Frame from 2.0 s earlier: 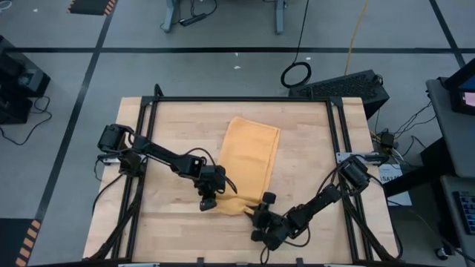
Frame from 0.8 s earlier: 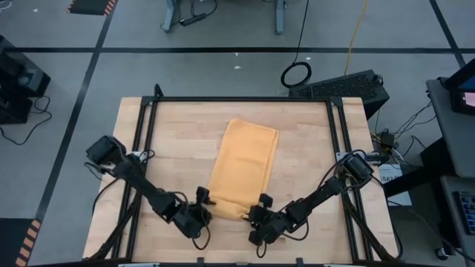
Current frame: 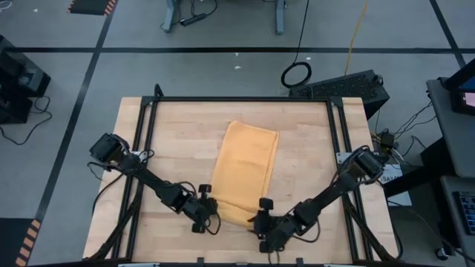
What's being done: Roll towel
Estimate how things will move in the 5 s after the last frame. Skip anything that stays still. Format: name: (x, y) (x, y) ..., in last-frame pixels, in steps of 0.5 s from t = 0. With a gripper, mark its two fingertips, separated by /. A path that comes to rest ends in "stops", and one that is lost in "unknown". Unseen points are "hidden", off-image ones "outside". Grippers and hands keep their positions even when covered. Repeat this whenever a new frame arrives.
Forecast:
orange towel: (243, 174) (239, 178) (238, 177) (235, 175) (235, 175) (235, 176) stops
robot's left gripper: (214, 210)/(214, 212) (212, 215)/(212, 216) (211, 215)/(211, 215) (212, 212)/(212, 215) (211, 203)/(209, 210) (210, 213)/(208, 222) (212, 208)/(209, 221) (213, 210)/(212, 215) (212, 219)/(212, 220) (212, 215)/(212, 216) (211, 215)/(211, 215)
robot's right gripper: (247, 229)/(248, 222) (255, 245)/(253, 231) (245, 226)/(246, 215) (246, 218)/(246, 214) (245, 220)/(245, 218) (243, 221)/(243, 219) (245, 221)/(245, 219) (246, 224)/(246, 222) (251, 233)/(250, 224) (259, 239)/(258, 227) (246, 238)/(244, 226)

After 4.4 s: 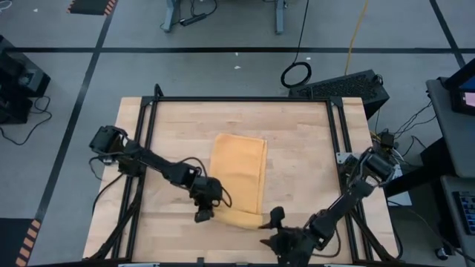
orange towel: (237, 181) (236, 180) (234, 178) (230, 176) (229, 177) (228, 177) (229, 177) (228, 179) (224, 185) (221, 183) (219, 182)
robot's left gripper: (212, 215)/(212, 216) (211, 213)/(211, 214) (211, 216)/(211, 216) (210, 211)/(211, 215) (211, 199)/(210, 206) (210, 214)/(207, 226) (211, 208)/(209, 222) (211, 207)/(211, 209) (209, 216)/(209, 218) (206, 214)/(206, 215) (205, 213)/(205, 215)
robot's right gripper: (260, 240)/(258, 228) (247, 239)/(245, 228) (243, 221)/(244, 212) (242, 215)/(242, 208) (240, 219)/(240, 214) (239, 216)/(239, 214) (239, 216)/(239, 214) (243, 221)/(243, 216) (250, 240)/(247, 224) (242, 223)/(243, 208) (240, 220)/(240, 216)

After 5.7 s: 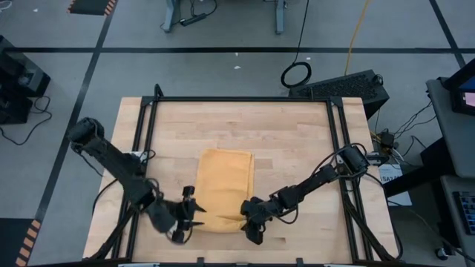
orange towel: (224, 191) (224, 190) (223, 189) (223, 189) (223, 189) (222, 191) (219, 195) (216, 199) (214, 200) (223, 191) (224, 192)
robot's left gripper: (206, 212)/(204, 223) (209, 223)/(205, 235) (201, 217)/(198, 227) (202, 214)/(199, 231) (200, 212)/(198, 225) (196, 224)/(195, 226) (197, 233)/(197, 234) (197, 236)/(196, 238) (195, 238)/(195, 240) (189, 211)/(190, 222) (198, 206)/(195, 221)
robot's right gripper: (243, 228)/(243, 227) (242, 226)/(243, 225) (242, 224)/(242, 223) (242, 225)/(243, 224) (243, 225)/(243, 224) (242, 227)/(243, 223) (249, 238)/(246, 226) (246, 237)/(243, 224) (242, 234)/(240, 220) (246, 228)/(246, 222) (246, 228)/(246, 225)

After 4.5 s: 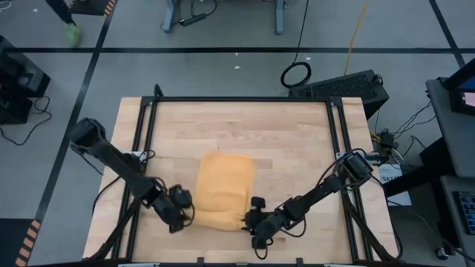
robot's left gripper: (189, 211)/(190, 222) (198, 206)/(195, 221) (201, 213)/(197, 231) (201, 214)/(200, 224) (201, 222)/(200, 225) (198, 224)/(199, 225) (198, 222)/(199, 224) (195, 227)/(194, 233) (198, 225)/(196, 238) (206, 228)/(201, 249) (208, 217)/(204, 235)
robot's right gripper: (246, 228)/(246, 222) (246, 228)/(246, 225) (245, 228)/(245, 225) (245, 227)/(245, 224) (255, 233)/(253, 220) (248, 234)/(246, 220) (244, 227)/(243, 221) (244, 230)/(244, 228) (244, 233)/(244, 232) (241, 230)/(241, 229) (241, 230)/(241, 229)

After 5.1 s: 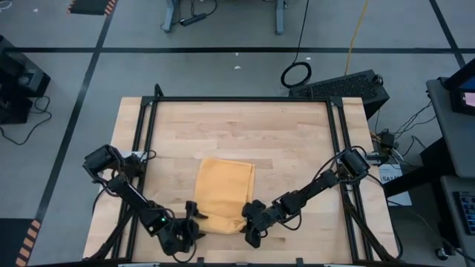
orange towel: (224, 197) (224, 198) (224, 199) (224, 200) (223, 200) (221, 200) (220, 199) (219, 199) (217, 198) (216, 198) (213, 199)
robot's left gripper: (208, 217)/(205, 234) (207, 222)/(207, 225) (206, 228)/(206, 229) (209, 224)/(209, 225) (209, 224)/(209, 225) (208, 224)/(209, 228) (193, 214)/(193, 225) (199, 222)/(198, 236) (199, 211)/(198, 232) (198, 213)/(197, 225) (196, 219)/(196, 221)
robot's right gripper: (241, 230)/(241, 229) (244, 234)/(244, 230) (252, 246)/(251, 233) (248, 240)/(247, 228) (246, 241)/(243, 228) (244, 230)/(243, 217) (242, 226)/(243, 220) (241, 226)/(241, 223) (239, 225)/(239, 222) (238, 224)/(238, 221) (244, 231)/(242, 219)

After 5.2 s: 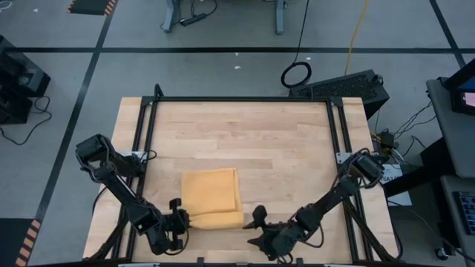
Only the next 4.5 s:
robot's left gripper: (194, 223)/(194, 225) (193, 226)/(193, 227) (192, 226)/(192, 228) (194, 220)/(194, 224) (194, 200)/(196, 213) (200, 222)/(199, 237) (202, 216)/(202, 230) (200, 211)/(200, 219) (192, 213)/(192, 214) (193, 214)/(193, 215)
robot's right gripper: (247, 239)/(243, 226) (238, 230)/(234, 220) (234, 224)/(231, 212) (235, 215)/(234, 209) (242, 224)/(243, 222) (239, 223)/(240, 221) (238, 221)/(239, 219) (237, 224)/(238, 222) (236, 235)/(233, 223) (237, 238)/(232, 224)

